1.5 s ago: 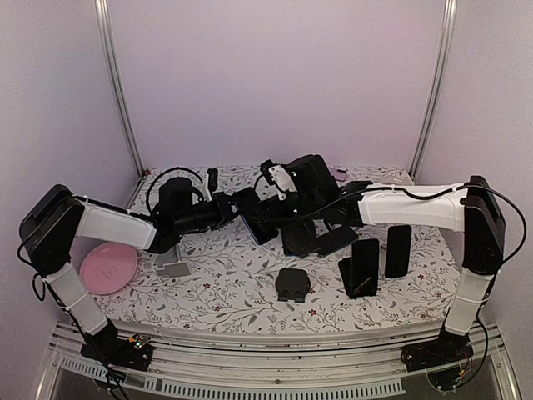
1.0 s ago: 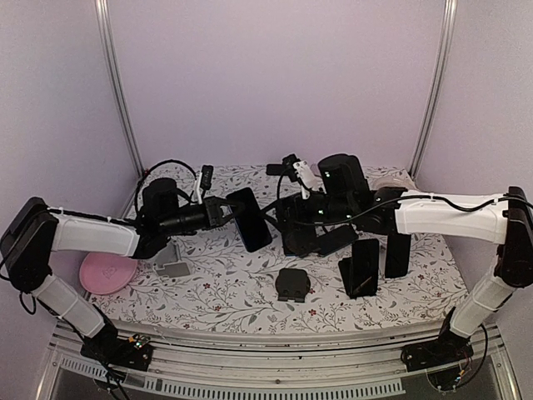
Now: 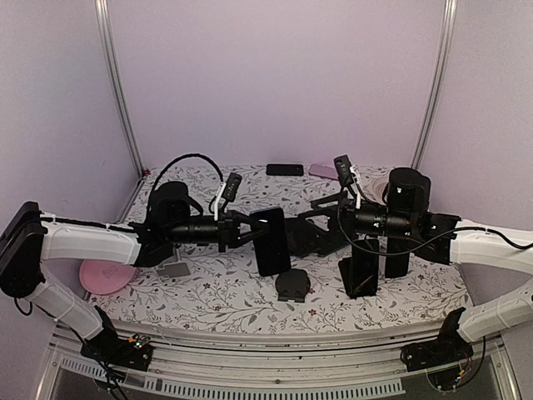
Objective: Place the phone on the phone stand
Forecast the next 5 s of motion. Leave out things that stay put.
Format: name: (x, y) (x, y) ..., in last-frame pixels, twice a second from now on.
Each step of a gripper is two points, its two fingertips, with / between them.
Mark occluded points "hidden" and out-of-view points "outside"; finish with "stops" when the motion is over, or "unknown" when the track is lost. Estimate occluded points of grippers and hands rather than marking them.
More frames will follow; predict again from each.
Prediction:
blue-edged phone: (271, 242) (275, 246) (280, 250) (282, 253) (284, 255) (286, 262) (288, 262) (292, 262) (294, 263) (293, 261) (292, 257)
robot's left gripper: (268, 228)/(268, 229) (276, 234)/(276, 235) (279, 236)/(279, 237) (282, 239)/(282, 240) (282, 239)/(282, 240) (286, 248)/(286, 249) (288, 247)/(288, 248) (291, 248)/(291, 249) (294, 249)/(294, 250) (295, 242)/(294, 250) (273, 226)/(280, 238)
robot's right gripper: (299, 217)/(311, 205) (298, 228)/(302, 217) (295, 236)/(296, 229) (292, 242)/(292, 239) (291, 242)/(292, 236) (294, 238)/(295, 231) (300, 233)/(302, 226) (297, 244)/(297, 239) stops

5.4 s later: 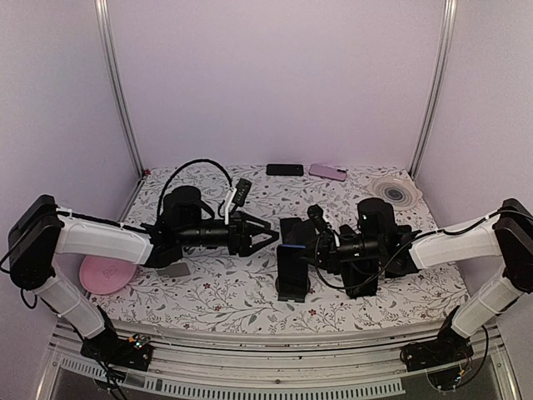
robot's left gripper: (270, 226)/(278, 236) (271, 229)/(278, 238) (271, 229)/(278, 238) (272, 228)/(279, 237) (266, 231)/(276, 239) (257, 239)/(267, 242) (269, 256)/(275, 257) (277, 267)/(279, 268) (272, 283)/(272, 283) (278, 289)/(278, 289) (283, 291)/(283, 291)
robot's right gripper: (295, 255)/(296, 252) (293, 257)/(294, 254) (293, 257)/(294, 252) (292, 258)/(296, 245) (292, 251)/(301, 231) (295, 228)/(312, 207) (301, 216)/(323, 202) (304, 218)/(327, 206) (307, 217)/(330, 205) (311, 215)/(334, 204) (312, 215)/(336, 203)

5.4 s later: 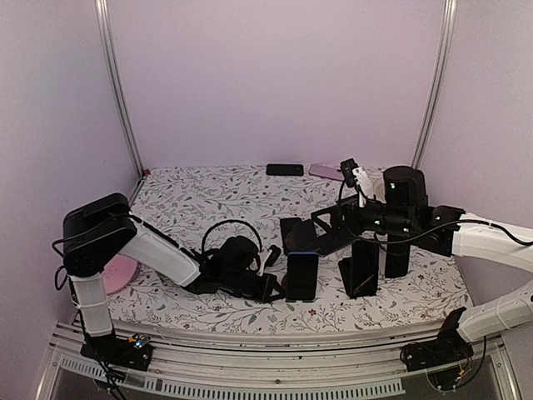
white phone stand: (172, 261) (172, 261) (172, 261) (172, 261) (172, 261) (172, 261) (176, 259) (185, 257) (216, 258) (247, 270) (245, 274)
robot's left gripper: (285, 295)/(285, 295) (283, 295)/(283, 295) (259, 259)/(260, 259) (194, 243)/(199, 242) (166, 250)/(174, 247) (156, 252)/(165, 247) (160, 251)/(169, 247) (168, 252)/(170, 251) (204, 250)/(205, 249) (241, 266)/(242, 265) (235, 269)/(240, 267)
robot's right gripper: (312, 216)/(336, 205) (313, 216)/(338, 205) (313, 211)/(338, 201) (312, 208)/(337, 199) stops

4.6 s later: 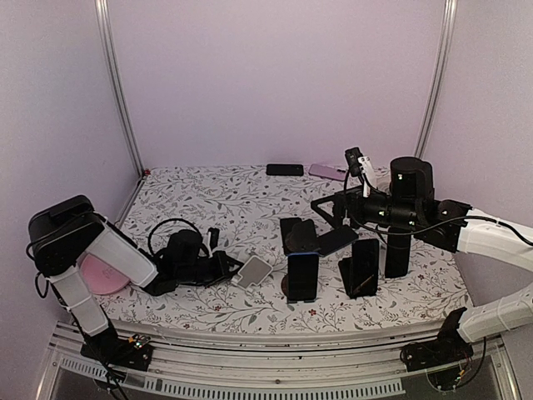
robot's left gripper: (242, 267)/(243, 266) (231, 270)/(238, 267) (221, 268)/(228, 266) (217, 260)/(224, 258) (212, 254)/(220, 253) (210, 252)/(219, 251) (208, 252)/(216, 250) (208, 251)/(216, 249) (207, 248)/(215, 247) stops
robot's right gripper: (312, 204)/(335, 197) (312, 207)/(335, 199) (305, 206)/(331, 200) (310, 199)/(339, 196) (335, 193)/(363, 195) (339, 209)/(361, 216) (348, 221)/(349, 221) (332, 215)/(333, 215) (328, 236)/(329, 235) (325, 246)/(326, 246) (323, 250)/(324, 249)

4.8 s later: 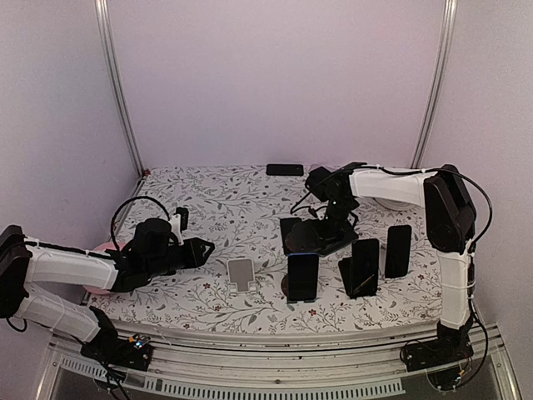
black phone: (335, 240) (335, 240) (335, 240) (335, 240) (336, 240) (340, 236) (345, 232) (348, 229) stops
robot's right gripper: (324, 248)/(325, 248) (322, 251)/(324, 251) (324, 256)/(326, 256) (324, 260)/(325, 260) (323, 259)/(325, 259) (324, 246)/(326, 246) (322, 228)/(325, 227) (320, 219)/(335, 217) (326, 206)/(353, 200) (335, 209)/(361, 205) (335, 221)/(359, 216)

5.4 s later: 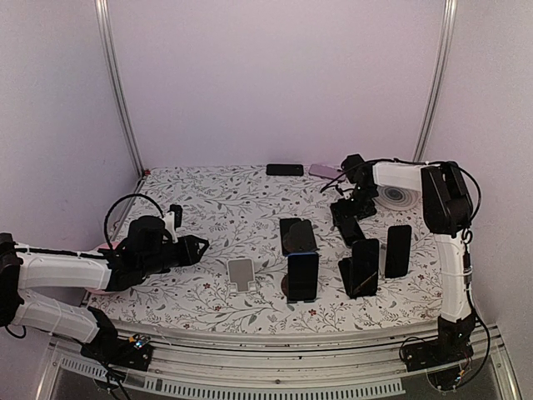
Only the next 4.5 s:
black phone: (349, 229) (348, 229) (347, 228) (341, 226) (332, 224) (323, 219) (322, 214) stops
robot's left gripper: (199, 245)/(207, 243) (198, 244)/(207, 243) (197, 245)/(206, 243) (197, 243)/(206, 242) (200, 243)/(209, 241) (209, 236)/(218, 234) (227, 224)/(236, 222) (238, 216)/(247, 215) (233, 217)/(242, 215) (233, 217)/(242, 216)
robot's right gripper: (336, 224)/(360, 218) (336, 223)/(355, 218) (335, 221)/(353, 216) (327, 216)/(346, 212) (318, 213)/(337, 209) (310, 205)/(330, 200) (306, 186)/(326, 181) (305, 186)/(328, 180) (317, 205)/(340, 200) (315, 217)/(337, 211)

